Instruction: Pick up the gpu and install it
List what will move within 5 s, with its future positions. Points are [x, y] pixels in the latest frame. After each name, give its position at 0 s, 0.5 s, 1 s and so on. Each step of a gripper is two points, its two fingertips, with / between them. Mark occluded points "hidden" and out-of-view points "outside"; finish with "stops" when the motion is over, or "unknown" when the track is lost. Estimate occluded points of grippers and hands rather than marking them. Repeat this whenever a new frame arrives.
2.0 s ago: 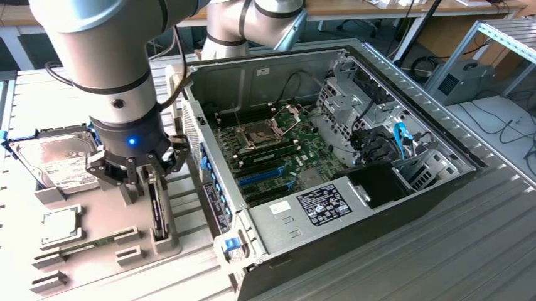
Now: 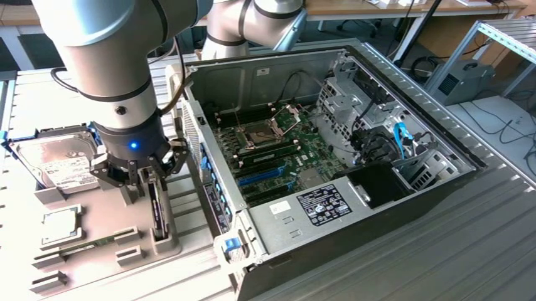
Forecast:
graphics card with black fan: [156, 206] [156, 205] [157, 205] [157, 205] [157, 205] [157, 204] [157, 204] [156, 203] [155, 199] [153, 195] [152, 192]

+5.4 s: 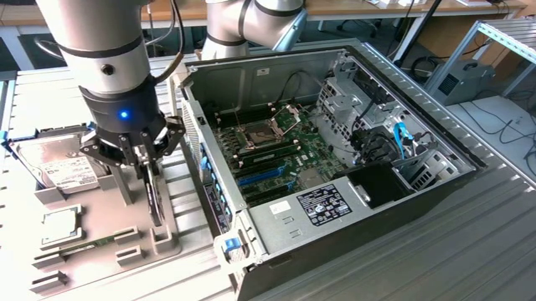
graphics card with black fan: [151, 189] [148, 179] [146, 169] [140, 148] [137, 137] [135, 130] [133, 126] [133, 125] [137, 124] [150, 121] [167, 117]
gripper: [157, 177]/[145, 180] [155, 169]/[143, 172] [151, 156]/[138, 159] [145, 132]/[131, 135] [142, 122]/[128, 125] [140, 115]/[125, 118] [140, 112]/[124, 114] [139, 111]/[124, 114] [143, 110]/[128, 113] [155, 108]/[140, 111] [170, 106]/[155, 108]

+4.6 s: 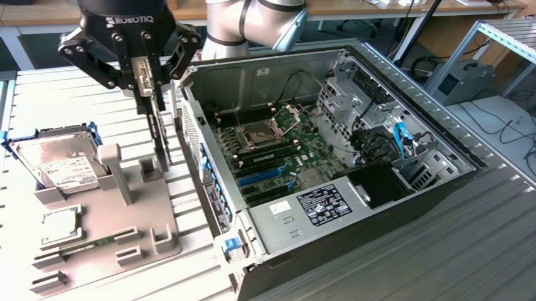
graphics card with black fan: [155, 120] [170, 116] [181, 115] [191, 113] [201, 113] [210, 112] [219, 111] [226, 112] [233, 113] [240, 114] [248, 114]
gripper: [158, 108]/[144, 110] [172, 105]/[158, 108] [182, 103]/[169, 105] [193, 101]/[180, 103] [205, 98]/[192, 101] [213, 97]/[200, 100] [221, 96]/[208, 99] [229, 96]/[217, 98] [235, 97]/[223, 99] [241, 98]/[229, 100] [249, 98]/[237, 100]

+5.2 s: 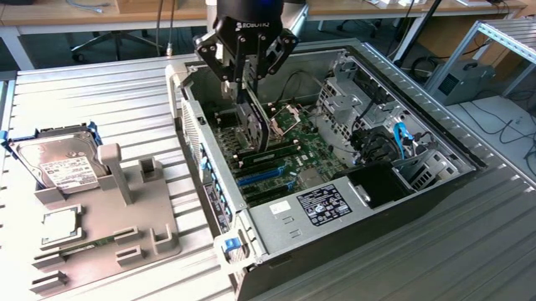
graphics card with black fan: [251, 115] [258, 115] [264, 115] [271, 116] [277, 117] [284, 118] [290, 117] [296, 117] [301, 116] [307, 114] [312, 113]
gripper: [251, 98]/[240, 100] [257, 98]/[246, 100] [262, 99]/[251, 101] [267, 101]/[257, 103] [275, 102]/[265, 103] [282, 102]/[272, 104] [287, 102]/[277, 104] [292, 102]/[283, 104] [299, 101]/[290, 103] [306, 101]/[297, 103] [311, 100]/[302, 102]

